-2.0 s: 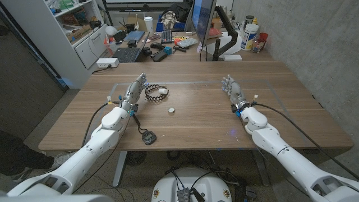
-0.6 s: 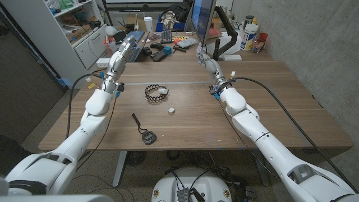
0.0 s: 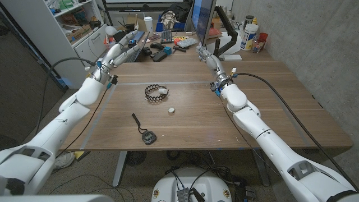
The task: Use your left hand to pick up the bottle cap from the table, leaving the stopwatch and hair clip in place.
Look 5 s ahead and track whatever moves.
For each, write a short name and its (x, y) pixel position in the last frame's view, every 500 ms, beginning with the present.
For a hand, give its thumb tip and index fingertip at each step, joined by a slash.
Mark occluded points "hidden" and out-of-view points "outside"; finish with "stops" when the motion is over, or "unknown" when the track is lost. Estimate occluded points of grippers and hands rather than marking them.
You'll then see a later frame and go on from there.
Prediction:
left robot hand: (139, 47)/(137, 31) (148, 50)/(148, 32) (153, 54)/(157, 36) (156, 60)/(163, 42) (159, 66)/(167, 48) (161, 71)/(171, 55) (161, 77)/(173, 62) (160, 81)/(174, 68) (160, 84)/(175, 73) (160, 87)/(176, 77) (161, 90)/(177, 81)
right robot hand: (200, 58)/(197, 47) (204, 58)/(201, 48) (206, 58)/(203, 47) (208, 57)/(205, 46) (209, 56)/(206, 45) (210, 56)/(207, 45) (212, 56)/(209, 46) (213, 57)/(210, 46) (214, 58)/(212, 47) (216, 58)/(214, 47) (217, 58)/(215, 48)

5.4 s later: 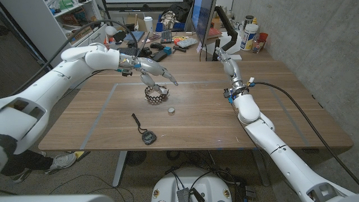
left robot hand: (162, 93)/(178, 85) (162, 95)/(178, 88) (162, 97)/(178, 91) (162, 99)/(178, 94) (162, 101)/(178, 96) (163, 103)/(178, 98) (163, 105)/(178, 101) (162, 106)/(177, 103) (162, 108)/(176, 105) stops

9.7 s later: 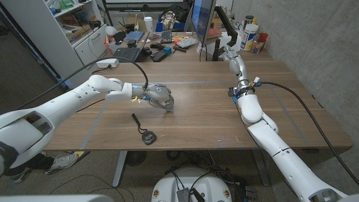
small silver bottle cap: (168, 108) (168, 104) (168, 100) (167, 97) (166, 92) (166, 88) (165, 85) (165, 81) (164, 78) (164, 74) (165, 71)
left robot hand: (165, 108)/(172, 111) (165, 104)/(172, 106) (165, 101)/(171, 103) (164, 97)/(170, 99) (164, 93)/(170, 95) (163, 89)/(169, 91) (163, 85)/(169, 86) (162, 81)/(168, 83) (162, 78)/(168, 79) (162, 74)/(168, 75) (162, 72)/(169, 72)
right robot hand: (219, 57)/(225, 47) (219, 57)/(224, 47) (219, 57)/(224, 46) (219, 57)/(223, 46) (219, 57)/(222, 45) (219, 57)/(221, 43) stops

